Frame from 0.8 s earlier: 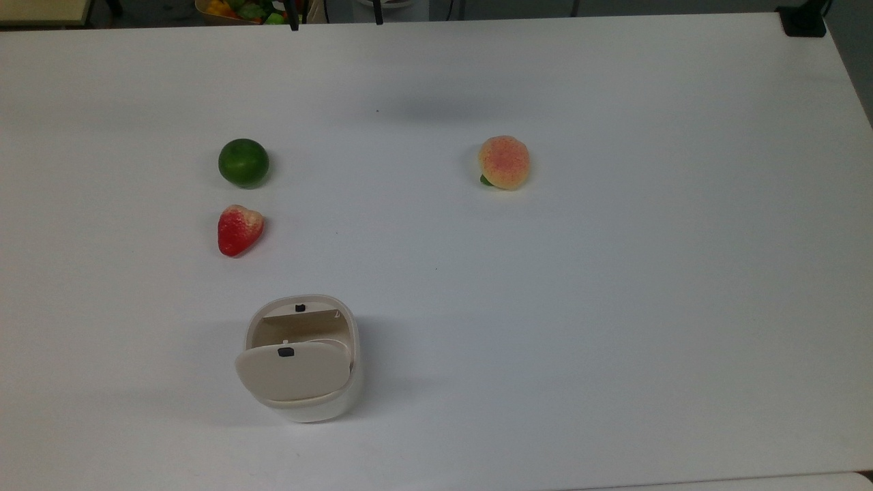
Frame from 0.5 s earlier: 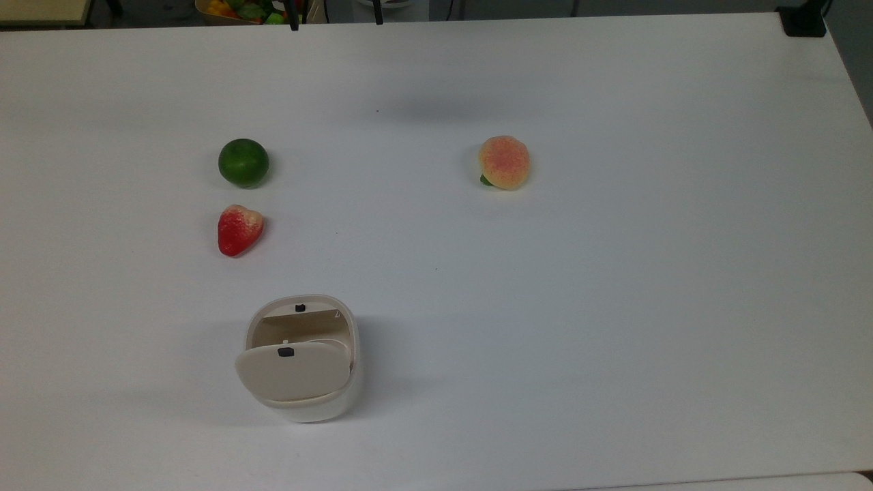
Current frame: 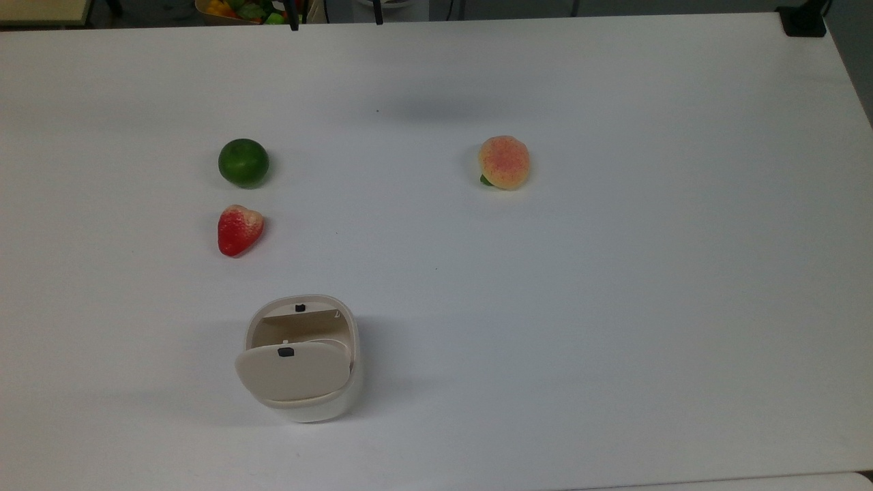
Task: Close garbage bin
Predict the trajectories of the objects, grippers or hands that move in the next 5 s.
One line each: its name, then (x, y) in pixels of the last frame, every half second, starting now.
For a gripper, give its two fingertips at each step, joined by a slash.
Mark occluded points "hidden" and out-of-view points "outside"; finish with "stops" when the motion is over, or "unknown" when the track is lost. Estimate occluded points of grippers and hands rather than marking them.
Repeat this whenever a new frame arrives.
gripper: (299, 28)/(376, 22) (307, 31)/(370, 27) (342, 41)/(343, 41) (317, 78)/(318, 78) (272, 150)/(273, 150) (262, 215)/(263, 215) (261, 297)/(262, 297) (273, 342)/(274, 342) (279, 355)/(280, 355) (273, 357)/(274, 357) (265, 345)/(266, 345)

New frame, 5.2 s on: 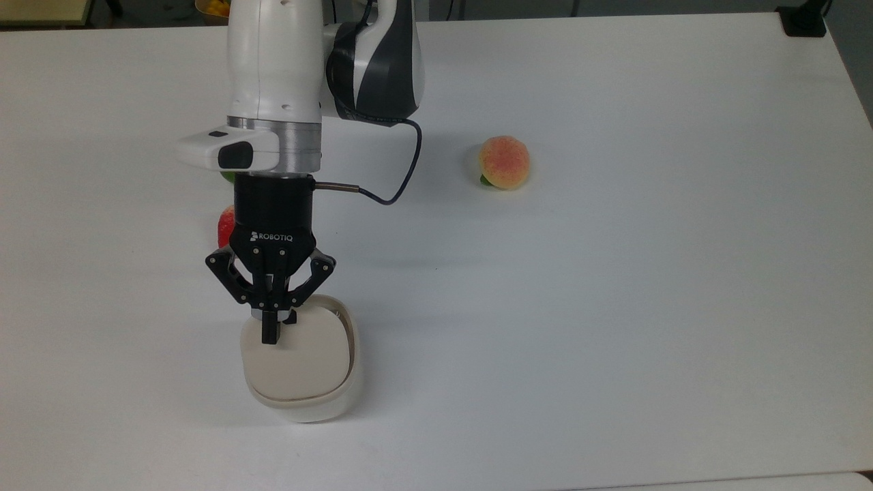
gripper: (270, 343)/(271, 343) (283, 327)/(284, 327) (294, 323)/(295, 323) (298, 322)/(298, 322) (298, 322)/(299, 322) (298, 321)/(299, 321) (295, 293)/(296, 293) (288, 162)/(332, 156) (292, 22)/(370, 5) outside (290, 4)/outside

